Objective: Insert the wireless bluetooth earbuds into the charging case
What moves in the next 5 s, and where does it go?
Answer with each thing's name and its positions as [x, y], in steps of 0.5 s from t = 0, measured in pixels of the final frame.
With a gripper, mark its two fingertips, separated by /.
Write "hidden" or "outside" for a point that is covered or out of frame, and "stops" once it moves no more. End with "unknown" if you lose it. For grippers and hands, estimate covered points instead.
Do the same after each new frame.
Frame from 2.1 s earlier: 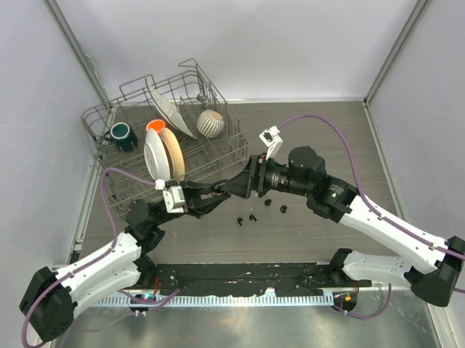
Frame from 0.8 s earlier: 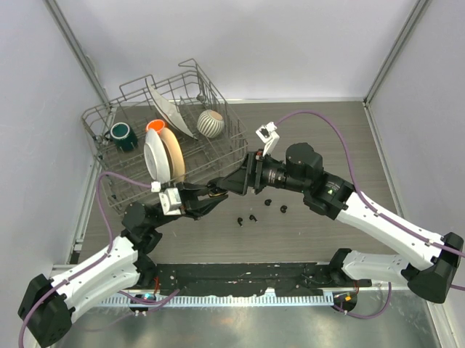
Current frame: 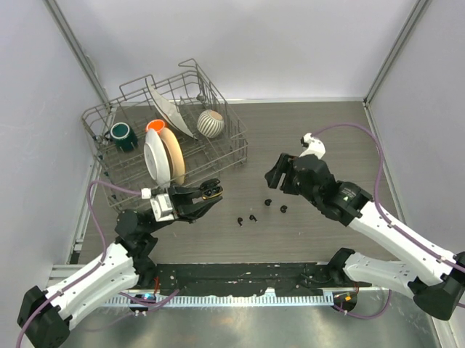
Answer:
robot's right gripper: [267, 175]/[286, 179] [258, 202]/[270, 204] [246, 212]/[260, 211] [246, 213]/[256, 209] [249, 216]/[258, 213] [251, 216]/[257, 214] [252, 215]/[257, 215] [248, 215]/[261, 216] [243, 207]/[265, 205] [252, 214]/[264, 212] [252, 219]/[262, 216]

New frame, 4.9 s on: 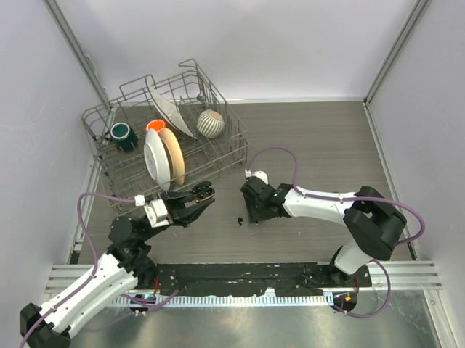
black wireless earbud: [256, 220] [256, 220] [256, 220] [256, 220] [256, 220] [251, 211] [242, 194] [233, 178] [222, 179] [216, 184] [209, 189]
robot's right gripper: [252, 218]/[263, 215] [252, 218]/[261, 215] [252, 218]/[260, 216] [253, 218]/[259, 217] [254, 218]/[259, 217] [252, 208]/[257, 207] [246, 185]/[252, 182] [235, 175]/[240, 171] [215, 185]/[220, 179] [210, 189]/[214, 184] [211, 187]/[216, 182]

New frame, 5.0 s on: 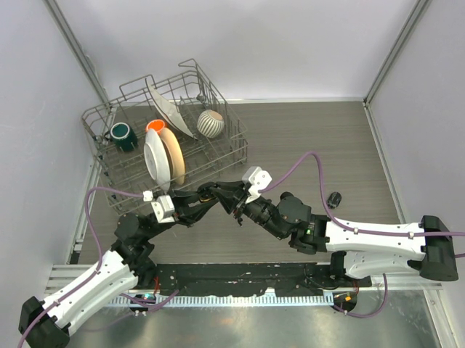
robot's right gripper: [211, 187]/[216, 182] [211, 190]/[215, 185] [211, 193]/[215, 187] [213, 189]/[217, 184] [214, 187]/[219, 182] [212, 188]/[217, 182] [212, 188]/[217, 182] [213, 187]/[217, 182] [212, 191]/[216, 185] [213, 194]/[217, 188] [207, 198]/[217, 182]

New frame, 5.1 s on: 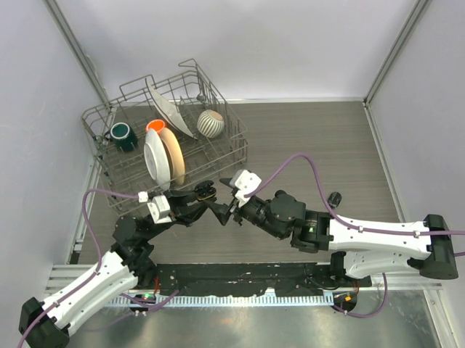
black wireless earbud: [240, 221] [240, 221] [240, 221] [240, 221] [240, 221] [240, 221] [240, 221] [243, 221] [248, 222] [253, 223] [254, 223]
robot's right gripper: [205, 200]/[220, 179] [240, 158]/[268, 150] [250, 182]/[271, 183] [237, 210]/[253, 210] [233, 218]/[246, 217] [234, 218]/[244, 217] [237, 220]/[245, 219] [243, 218]/[248, 218] [250, 218]/[259, 219] [247, 215]/[257, 214] [250, 220]/[259, 219]

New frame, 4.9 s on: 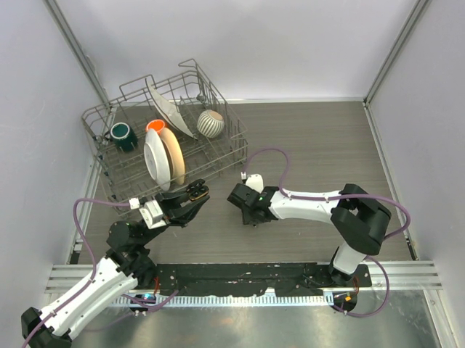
black wireless earbud: [254, 223] [254, 223] [253, 223] [252, 223] [253, 223] hidden [245, 183] [226, 186] [208, 189] [197, 192] [196, 193]
robot's right gripper: [249, 219]/[259, 218] [250, 219]/[257, 218] [250, 220]/[257, 219] [251, 220]/[256, 219] [251, 219]/[256, 218] [247, 198]/[252, 198] [245, 180]/[249, 178] [218, 187]/[222, 183] [205, 187]/[209, 183] [199, 190]/[203, 186] [197, 190]/[201, 186]

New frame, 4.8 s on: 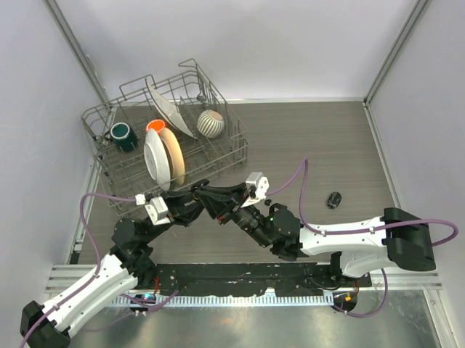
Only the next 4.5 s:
robot's right gripper: [197, 191]/[201, 187] [197, 189]/[201, 185] [195, 189]/[200, 186] [197, 190]/[201, 186] [197, 192]/[203, 186] [194, 197]/[205, 187] [199, 191]/[213, 178] [203, 185]/[216, 176] [203, 179]/[221, 170] [238, 151]/[260, 156]

